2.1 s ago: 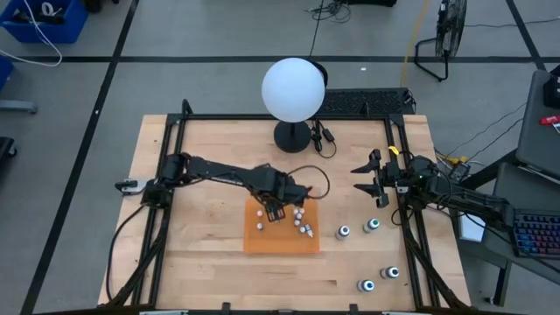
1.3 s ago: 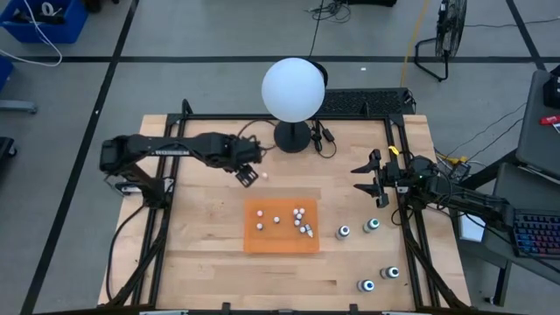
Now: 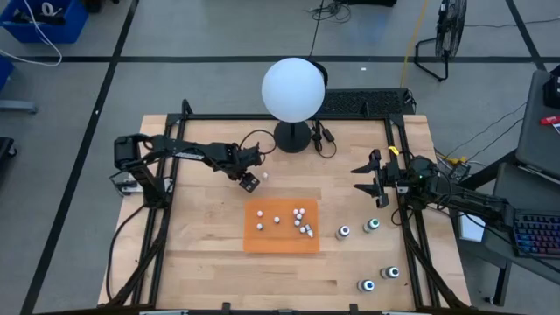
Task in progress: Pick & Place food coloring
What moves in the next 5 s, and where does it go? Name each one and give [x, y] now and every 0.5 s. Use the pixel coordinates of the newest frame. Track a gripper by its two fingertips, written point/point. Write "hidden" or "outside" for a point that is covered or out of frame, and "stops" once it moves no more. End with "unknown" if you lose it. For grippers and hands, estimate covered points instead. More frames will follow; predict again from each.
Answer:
robot's left gripper: [239, 173]/[248, 180] [239, 171]/[247, 179] [242, 174]/[244, 176] [243, 173]/[245, 175] [257, 190]/[259, 194] [272, 205]/[273, 208] [271, 210]/[272, 213] [269, 208]/[273, 216] [271, 201]/[275, 210] [260, 167]/[266, 175] [261, 167]/[268, 177]

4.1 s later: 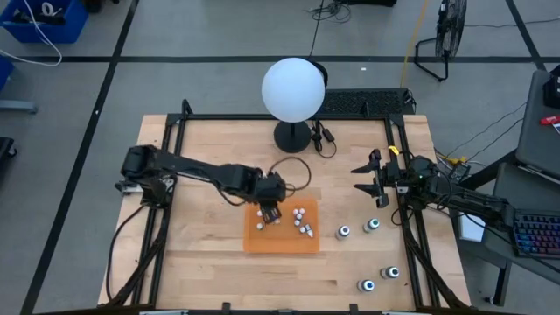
robot's left gripper: [270, 193]/[274, 202] [259, 165]/[266, 174] [261, 168]/[267, 178] [264, 170]/[269, 179] [264, 172]/[269, 180] [265, 174]/[266, 177] [269, 202]/[270, 206] [271, 225]/[272, 228] [270, 221]/[271, 224] [266, 217]/[268, 220] [264, 215]/[265, 218]

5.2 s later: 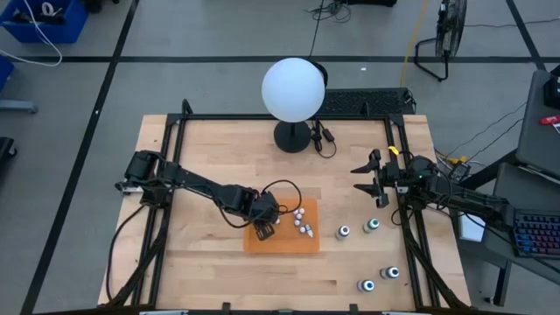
robot's left gripper: [263, 213]/[266, 220] [270, 215]/[275, 225] [275, 195]/[278, 206] [238, 174]/[241, 185] [217, 173]/[218, 184] stops
robot's right gripper: [352, 185]/[350, 173] [352, 185]/[350, 173] [352, 185]/[350, 173] [352, 185]/[350, 173] [352, 185]/[350, 173] [352, 185]/[350, 173] [352, 185]/[350, 173] [352, 185]/[350, 173] [354, 178]/[355, 165] [360, 180]/[356, 171] [358, 191]/[361, 186]

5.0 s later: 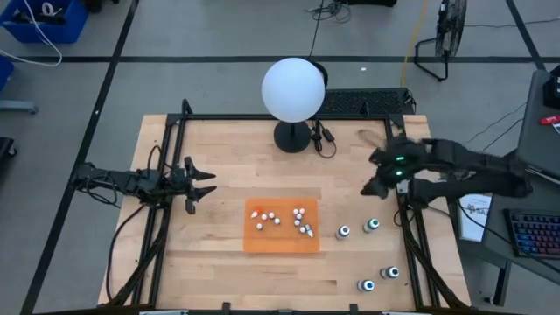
green food coloring bottle: [371, 226] [371, 226] hidden hidden hidden hidden hidden hidden hidden hidden [296, 228]
robot's right gripper: [358, 191]/[361, 186] [370, 218]/[379, 212] [369, 228]/[377, 222] [369, 226]/[375, 222] [356, 213]/[361, 207] [321, 209]/[323, 201] [292, 232]/[292, 224] [298, 231]/[298, 223] [296, 233]/[296, 223] [300, 234]/[301, 222] [333, 227]/[339, 216]

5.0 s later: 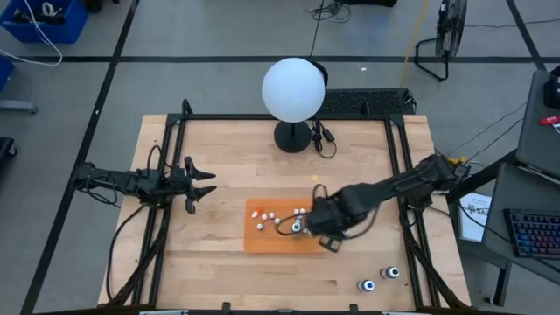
robot's right gripper: [333, 227]/[339, 216] [342, 230]/[348, 221] [343, 236]/[348, 227] [339, 234]/[343, 227] [325, 211]/[328, 203] [314, 217]/[316, 208] [313, 214]/[314, 206] [315, 214]/[316, 206] [313, 216]/[317, 202] [339, 240]/[347, 227] [363, 273]/[373, 263]

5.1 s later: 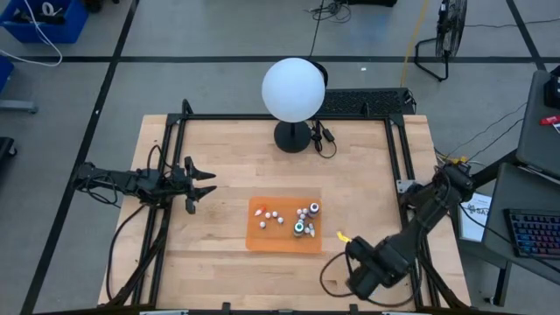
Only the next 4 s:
robot's right gripper: [364, 273]/[374, 263] [360, 288]/[369, 278] [360, 292]/[369, 283] [364, 292]/[370, 286] [345, 268]/[348, 260] [317, 246]/[317, 237] [297, 239]/[296, 230] [289, 232]/[288, 224] [296, 237]/[295, 228]

